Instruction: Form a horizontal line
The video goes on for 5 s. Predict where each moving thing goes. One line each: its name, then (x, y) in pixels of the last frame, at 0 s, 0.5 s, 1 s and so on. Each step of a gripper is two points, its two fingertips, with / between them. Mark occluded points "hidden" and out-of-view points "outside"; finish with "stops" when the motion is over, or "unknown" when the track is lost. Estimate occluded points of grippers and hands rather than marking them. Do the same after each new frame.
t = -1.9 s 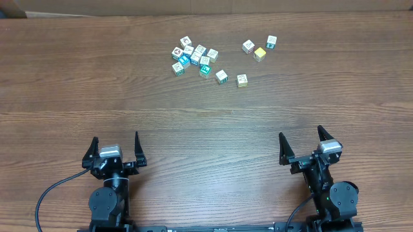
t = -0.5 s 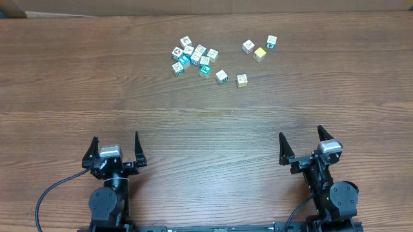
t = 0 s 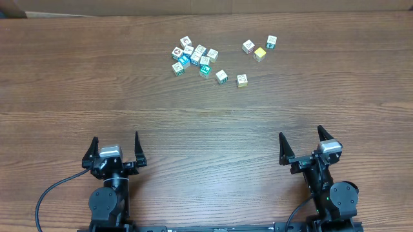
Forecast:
robot's left gripper: (98, 138)/(134, 134) (98, 138)/(134, 134) (98, 138)/(134, 134) (98, 138)/(134, 134) (98, 138)/(134, 134) (98, 138)/(134, 134) (98, 138)/(134, 134) (98, 138)/(134, 134) (98, 138)/(134, 134) (98, 138)/(134, 134) (94, 119)/(139, 127)

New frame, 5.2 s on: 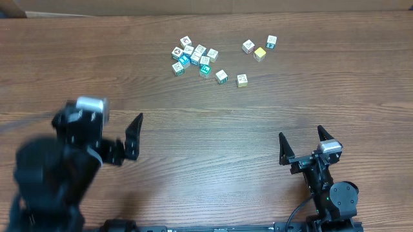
robot's left gripper: (94, 105)/(139, 114) (117, 97)/(153, 99) (121, 94)/(156, 94) (124, 89)/(157, 85) (129, 91)/(160, 83) (147, 83)/(178, 78) (174, 80)/(203, 79) (198, 71)/(209, 72) (198, 73)/(214, 75) (199, 68)/(217, 70) (193, 66)/(210, 69)

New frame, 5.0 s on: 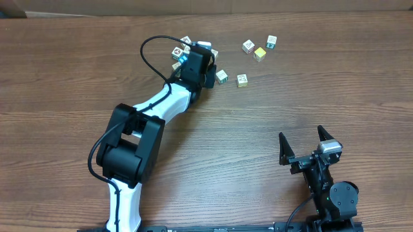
robot's left gripper: (194, 66)/(210, 68) (192, 67)/(210, 69) (195, 70)/(211, 72) (199, 69)/(209, 70) (198, 74)/(206, 75) (204, 76)/(211, 77) (196, 97)/(203, 97) (197, 101)/(203, 100) (196, 101)/(205, 99) (188, 97)/(216, 96) (193, 96)/(211, 96)

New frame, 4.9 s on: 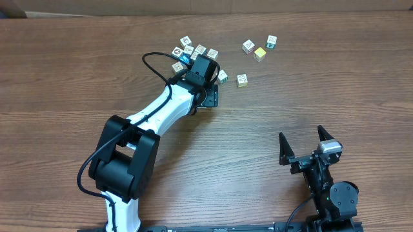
robot's left gripper: (192, 96)/(212, 96) (196, 96)/(208, 96) (196, 99)/(207, 99) (196, 99)/(207, 99) (194, 101)/(204, 100) (193, 101)/(204, 100) (194, 102)/(202, 101) (194, 105)/(201, 104) stops

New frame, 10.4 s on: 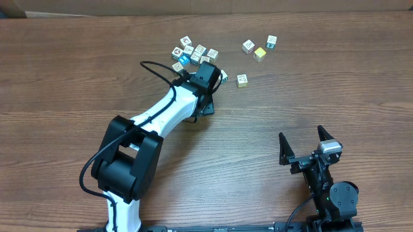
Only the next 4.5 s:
robot's left gripper: (188, 109)/(205, 107) (174, 64)/(201, 57) (159, 35)/(188, 32) (167, 50)/(193, 48) (165, 51)/(189, 48) (160, 52)/(183, 49) (160, 56)/(182, 53) (153, 58)/(174, 54) (154, 53)/(175, 52) (156, 51)/(176, 51)

